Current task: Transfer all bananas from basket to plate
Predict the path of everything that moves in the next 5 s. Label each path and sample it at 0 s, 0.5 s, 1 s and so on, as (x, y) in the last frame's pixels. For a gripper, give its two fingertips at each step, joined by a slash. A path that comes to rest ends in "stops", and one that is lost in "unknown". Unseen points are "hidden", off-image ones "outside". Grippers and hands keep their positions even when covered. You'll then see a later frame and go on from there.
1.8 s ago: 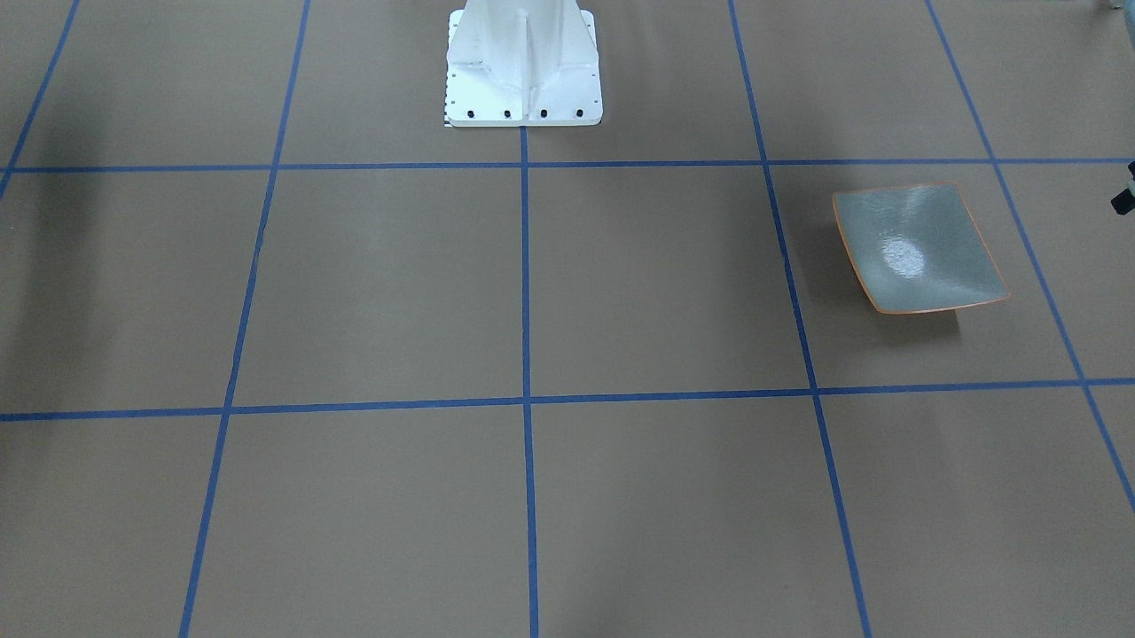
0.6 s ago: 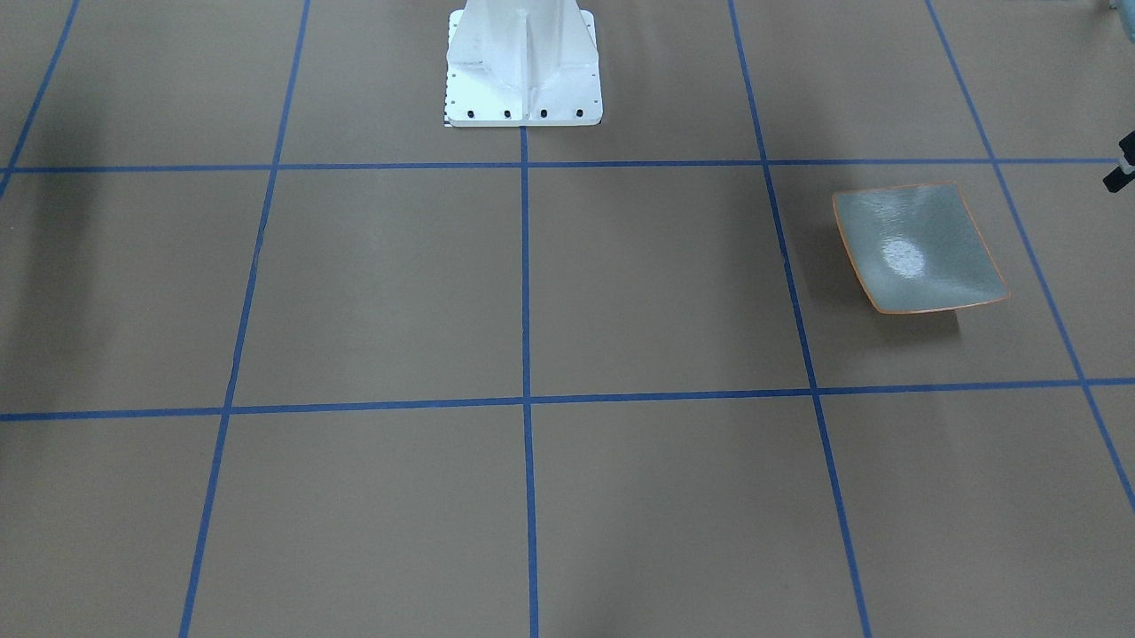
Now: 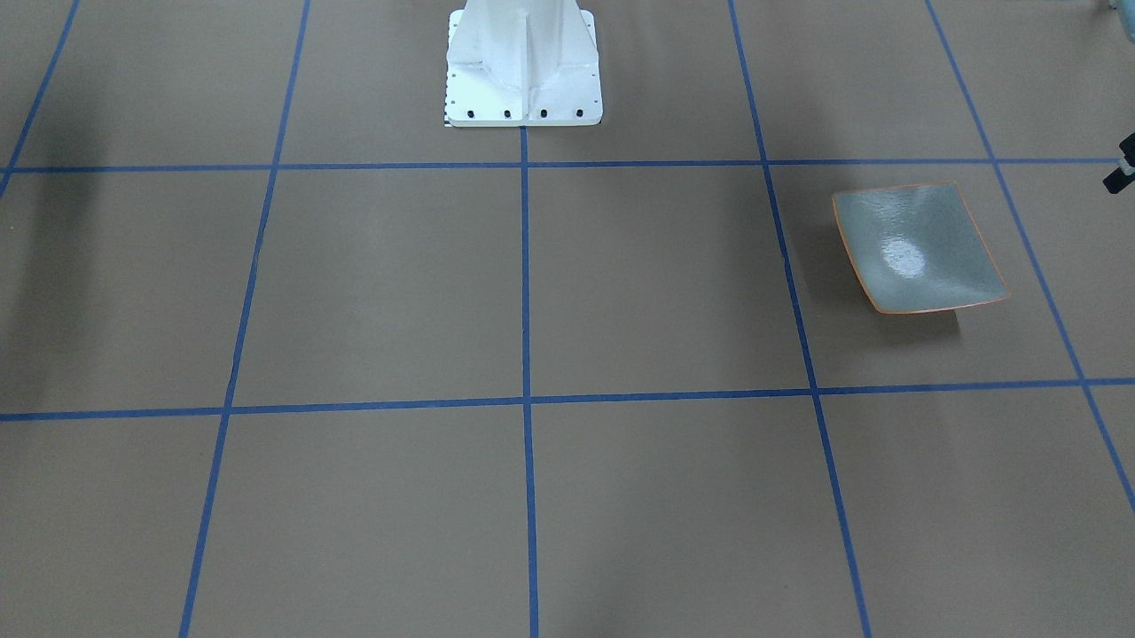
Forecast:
robot's left gripper: outside/(1111, 190) outside/(1110, 189) outside/(1110, 189) outside/(1111, 189) outside/(1112, 188) outside/(1112, 188) outside/(1113, 185) outside/(1113, 183) outside/(1112, 181) outside/(1110, 183) (1123, 224)/(1061, 212)

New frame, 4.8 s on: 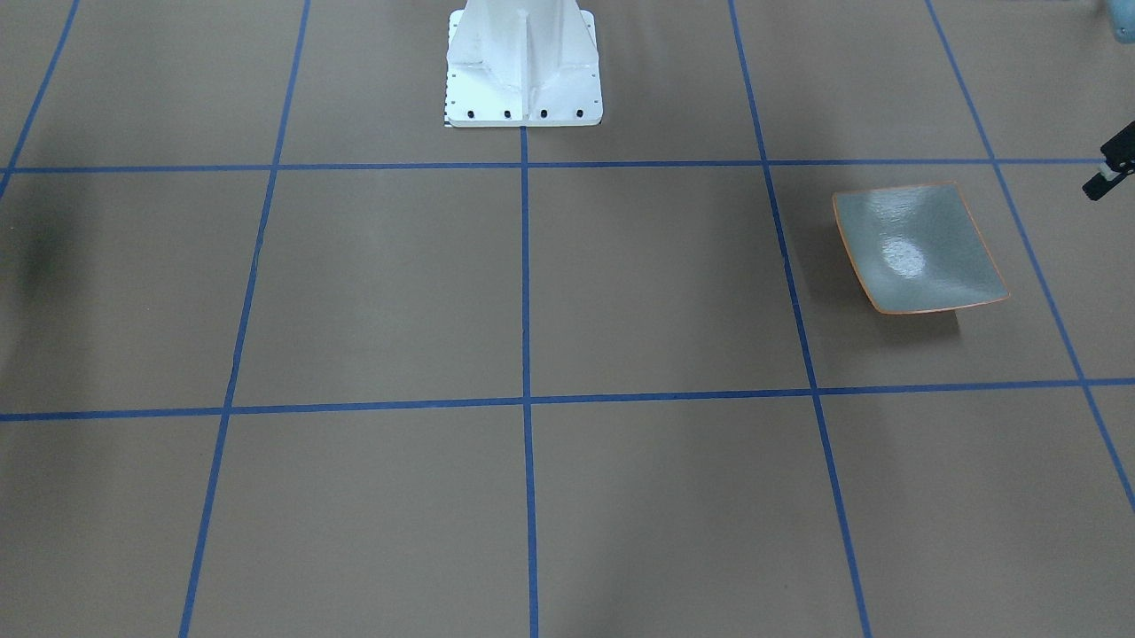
yellow banana: hidden hidden (258, 276) (371, 265) (483, 255) (519, 248) (542, 242) (565, 237) (575, 239) (602, 250) (736, 275)
robot's left gripper: outside/(1092, 196) (1050, 264)/(986, 246) (899, 286)/(836, 263) (744, 286)/(689, 252) (666, 266)/(618, 218) (612, 236)/(569, 180) (595, 227)/(553, 170) (592, 226)/(551, 173) (585, 221)/(552, 178) (582, 213)/(563, 190) (717, 240)/(698, 225)
robot's right gripper: outside (51, 336)/(20, 339) (269, 312)/(240, 316) (414, 289)/(386, 296) (502, 284)/(475, 293) (548, 281)/(520, 290) (572, 271)/(544, 280) (578, 267)/(551, 275) (584, 263)/(556, 272) (586, 259)/(544, 274) (489, 285)/(427, 303)

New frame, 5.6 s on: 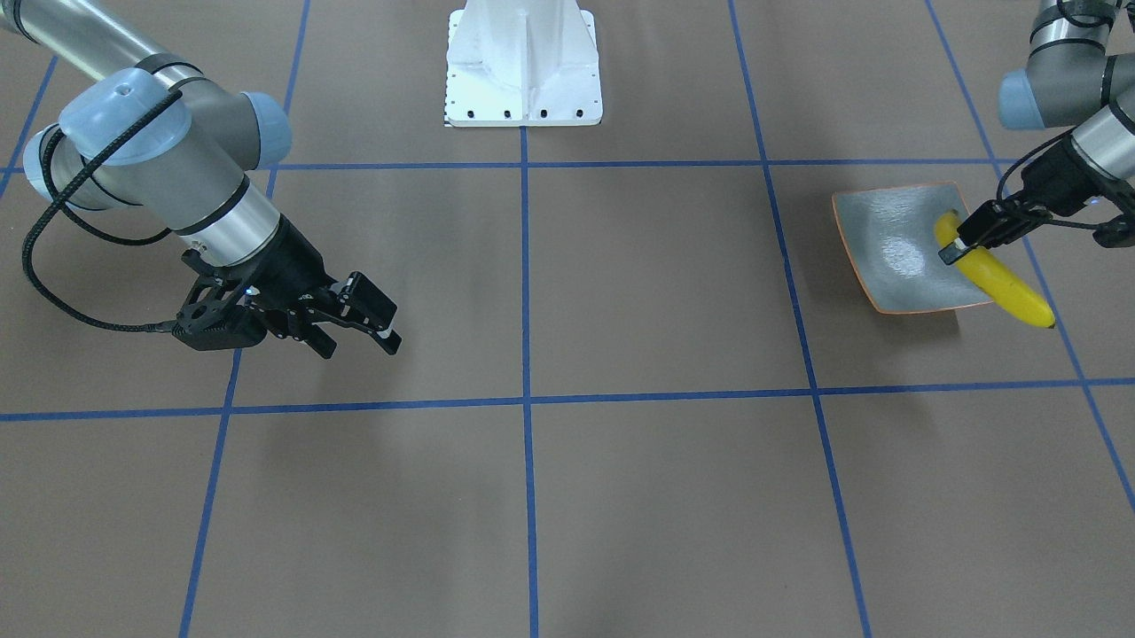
yellow banana: (995, 273) (967, 262) (944, 255) (931, 254) stops
robot's left gripper: (955, 259)/(939, 260) (929, 247)/(912, 249) (928, 238)/(909, 239) (956, 226)/(916, 224) (968, 229)/(928, 221) (954, 241)/(912, 231) stops
robot's right gripper: (395, 346)/(336, 351) (387, 354)/(328, 356) (389, 353)/(331, 355) (384, 351)/(326, 353) (260, 363)/(201, 363) (18, 341)/outside outside outside outside outside outside

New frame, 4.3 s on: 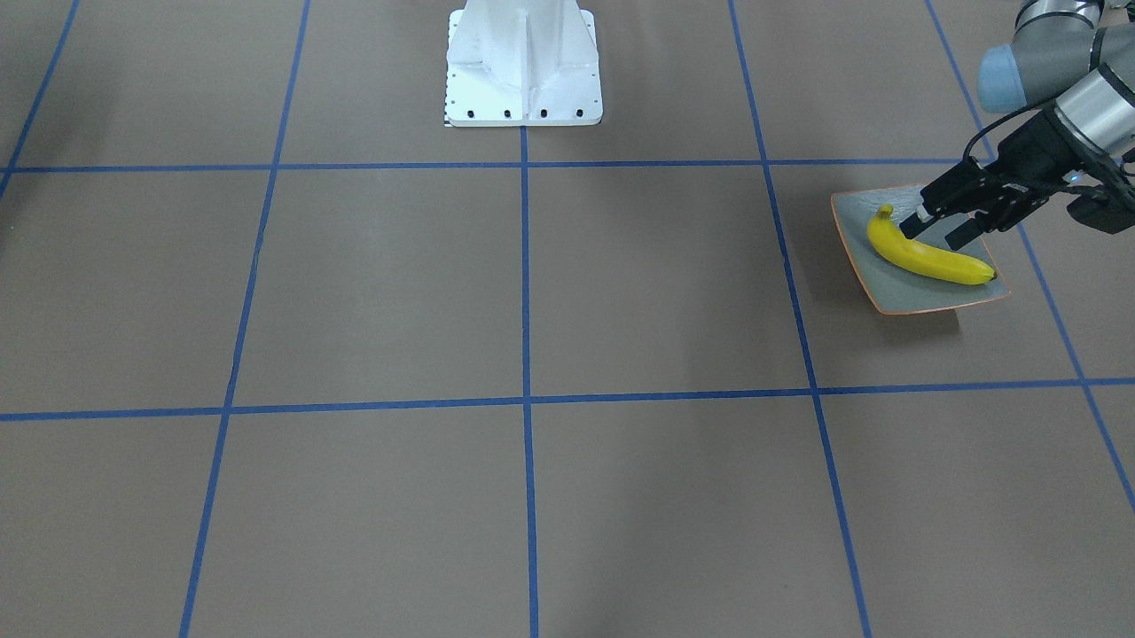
yellow banana: hidden hidden hidden hidden hidden hidden hidden (111, 413) (248, 353) (385, 293) (512, 235)
robot's left gripper: (947, 246)/(904, 235) (949, 245)/(906, 234) (949, 242)/(907, 230) (949, 241)/(906, 228) (948, 241)/(905, 229) (943, 249)/(901, 238) (915, 317)/(869, 306) (832, 362)/(781, 354) (725, 353)/(672, 348) (662, 313)/(616, 305) (619, 277)/(575, 264)
robot's right gripper: outside outside outside outside outside outside outside (137, 392)/(109, 381) (356, 328)/(331, 320) (458, 262)/(438, 264) (515, 200)/(500, 210)

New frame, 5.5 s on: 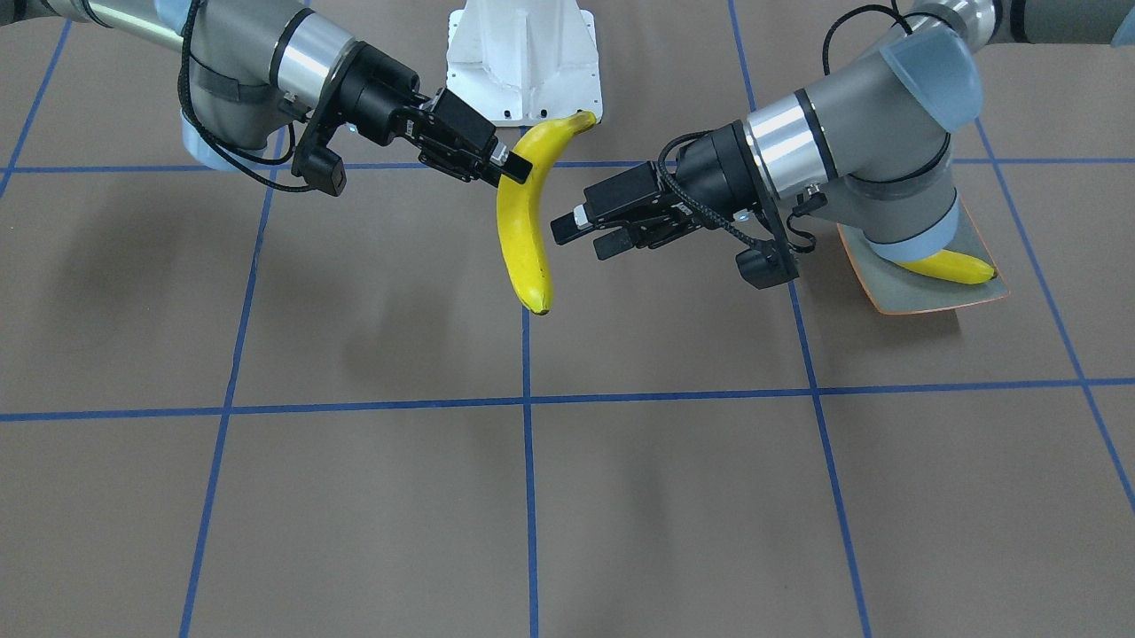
yellow banana: (528, 209) (539, 197) (546, 189) (551, 189) (573, 196) (639, 202) (805, 206) (925, 214) (973, 227) (1021, 240) (997, 229)
robot's left gripper: (596, 252)/(556, 236) (566, 237)/(528, 217) (556, 228)/(520, 209) (537, 214)/(512, 201) (533, 206)/(515, 197) (625, 241)/(610, 235) (829, 254)/(821, 255) (920, 235)/(913, 239) (989, 258)/(978, 265) (1020, 258)/(1005, 268) (1025, 219)/(1010, 235)
robot's right gripper: (528, 175)/(519, 187) (541, 160)/(535, 172) (543, 157)/(538, 170) (543, 155)/(538, 168) (526, 137)/(519, 165) (442, 175)/(432, 203) (365, 257)/(348, 275) (303, 327)/(269, 341) (276, 345)/(234, 360) (260, 356)/(213, 370) (256, 363)/(203, 376)

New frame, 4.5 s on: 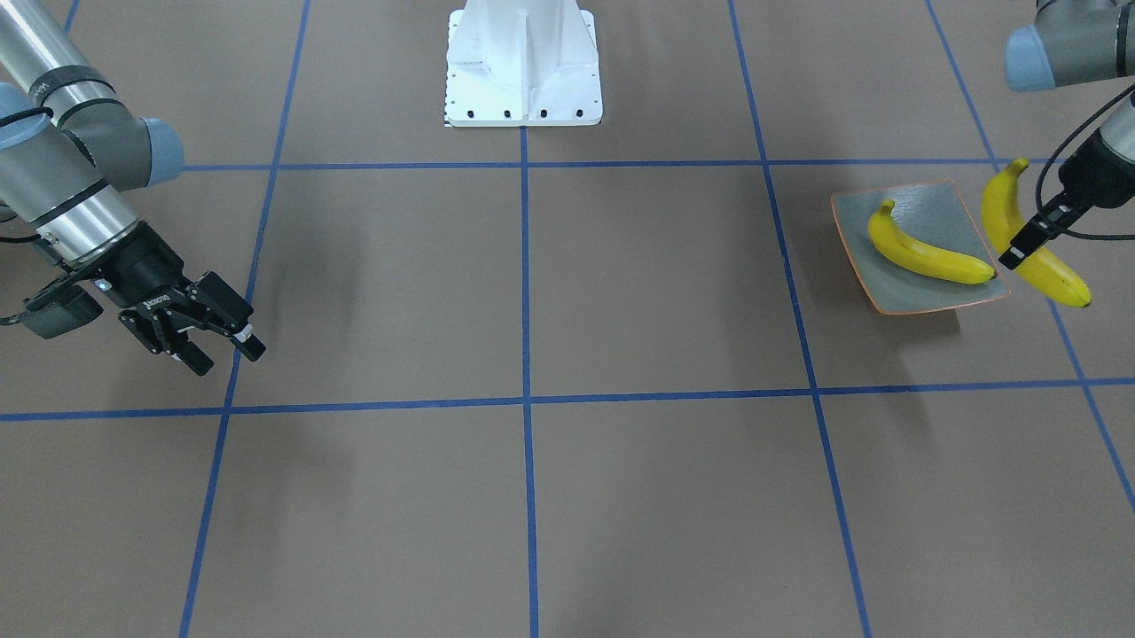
yellow banana: (1025, 241) (994, 228) (964, 215) (949, 208) (946, 211) (931, 239) stops
robot's left gripper: (1022, 255)/(1006, 266) (1023, 216)/(1008, 233) (960, 209)/(951, 230) (943, 207)/(935, 228) (945, 207)/(936, 228) (945, 205)/(932, 237) (945, 193)/(923, 239) (915, 210)/(889, 252) (872, 228)/(834, 260) (848, 243)/(807, 272) (839, 250)/(796, 276)
robot's right gripper: (260, 357)/(211, 370) (256, 364)/(203, 376) (257, 365)/(203, 377) (257, 366)/(203, 378) (259, 364)/(205, 376) (257, 364)/(203, 377) (226, 375)/(171, 386) (95, 389)/(34, 395) outside outside outside

